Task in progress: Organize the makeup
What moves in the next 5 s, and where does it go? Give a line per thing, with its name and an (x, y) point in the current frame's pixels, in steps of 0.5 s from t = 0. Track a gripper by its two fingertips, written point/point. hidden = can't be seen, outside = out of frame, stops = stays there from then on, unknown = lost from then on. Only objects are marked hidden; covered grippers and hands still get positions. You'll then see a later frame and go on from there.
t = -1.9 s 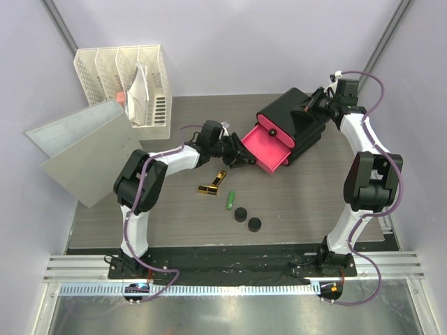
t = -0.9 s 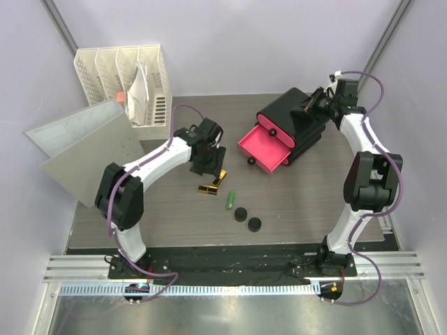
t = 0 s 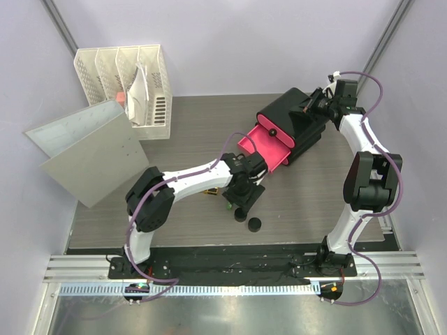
round black jar: (240, 214) (241, 213) (243, 207) (255, 176) (257, 152) (255, 145) (250, 146) (248, 147) hidden (248, 147) (248, 147)
left gripper: (227, 200)/(246, 211) (230, 205)/(248, 217) (236, 201)/(249, 212) (250, 173)/(261, 181) (250, 150)/(263, 155) (248, 144)/(262, 148) (243, 138)/(262, 141) (239, 139)/(260, 143) (240, 188)/(262, 205) (238, 208)/(257, 224) (243, 219)/(260, 237)

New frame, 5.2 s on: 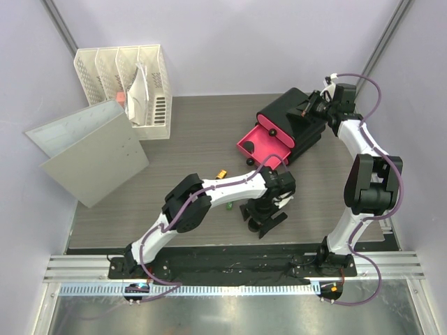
pink drawer with black knob: (264, 149) (264, 149) (264, 149) (264, 149) (264, 149) (264, 149) (264, 149) (264, 149) (266, 147) (272, 142) (277, 137)
round black jar: (254, 224) (256, 200) (256, 168) hidden (265, 156) (263, 158) (261, 159) (261, 159) (263, 157) hidden hidden
left gripper: (244, 219)/(260, 237) (249, 197)/(263, 209) (249, 167)/(263, 174) (253, 150)/(268, 154) (257, 151)/(274, 154) (250, 142)/(266, 144) (236, 148)/(248, 150) (236, 165)/(244, 168) (245, 165)/(251, 166) (252, 155)/(258, 155) (256, 150)/(262, 149)

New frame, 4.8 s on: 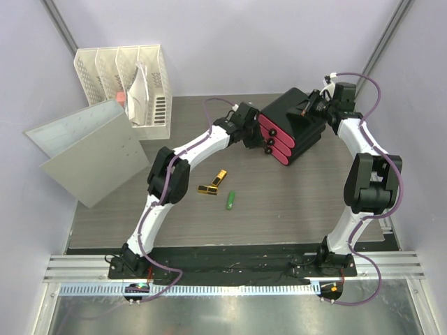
pink drawer with black knob: (276, 147) (276, 147) (276, 147) (276, 147) (276, 147) (275, 147) (269, 151) stops
left gripper: (257, 147)/(263, 146) (253, 155)/(261, 153) (252, 157)/(264, 149) (259, 159)/(269, 151) (263, 155)/(270, 150) (264, 156)/(269, 151) (256, 162)/(261, 158) (249, 162)/(256, 156) (231, 161)/(246, 157) (209, 170)/(231, 170) (205, 180)/(222, 181)

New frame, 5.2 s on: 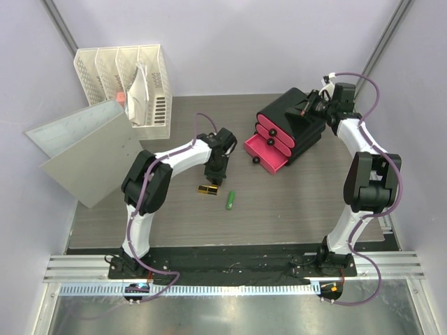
black and gold lipstick: (219, 179) (239, 159) (255, 148) (265, 151) (266, 151) (266, 151) (266, 151) (266, 151) hidden (266, 151) (266, 151)
green tube: (230, 200) (230, 200) (230, 200) (230, 200) (230, 200) (230, 200) (230, 200) (237, 194) (260, 172) (265, 155) (260, 144)
left gripper: (212, 182)/(221, 184) (235, 163)/(243, 163) (253, 154)/(260, 152) (255, 149)/(270, 143) (239, 156)/(255, 153) (212, 179)/(235, 182) (219, 193)/(237, 199) (231, 192)/(242, 197) (255, 172)/(263, 173) (261, 156)/(268, 154) (255, 146)/(265, 139)

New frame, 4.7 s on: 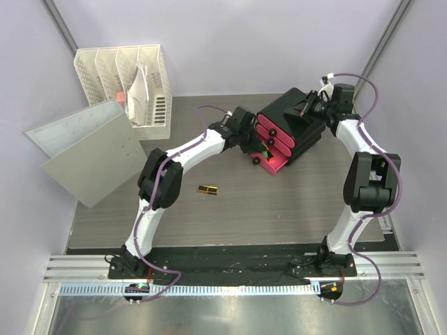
green tube: (263, 151) (258, 140) (254, 144) (255, 149) (264, 147) (262, 148) (258, 151) stops
left gripper: (259, 152)/(266, 149) (253, 143)/(264, 134) (250, 143)/(264, 132) (251, 147)/(262, 137) (261, 147)/(270, 141) (258, 148)/(268, 142) (250, 150)/(260, 146) (244, 150)/(257, 146) (232, 153)/(250, 149) (196, 175)/(226, 178) (192, 185)/(223, 190)

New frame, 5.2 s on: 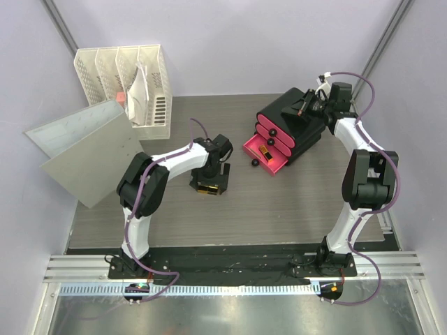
pink drawer with black knob: (266, 154) (266, 154) (266, 154) (266, 154) (266, 154) (265, 154) (265, 154) (270, 151) (275, 147) stops
black and gold lipstick: (207, 190) (227, 171) (246, 151) (258, 150) (261, 156) (265, 161) (265, 161) hidden hidden hidden hidden
left gripper: (193, 187)/(223, 193) (213, 168)/(242, 174) (233, 150)/(261, 156) (244, 147)/(271, 154) (246, 151)/(267, 157) (246, 154)/(256, 157) (243, 162)/(251, 162) (248, 160)/(255, 158) (254, 156)/(261, 154) (245, 143)/(259, 138) (216, 163)/(237, 161)
right gripper: (291, 107)/(298, 116) (291, 106)/(298, 116) (291, 106)/(298, 115) (291, 106)/(298, 115) (291, 106)/(298, 115) (291, 106)/(298, 115) (291, 106)/(298, 115) (291, 106)/(298, 115) (290, 106)/(297, 115) (290, 102)/(297, 110) (263, 105)/(280, 112)

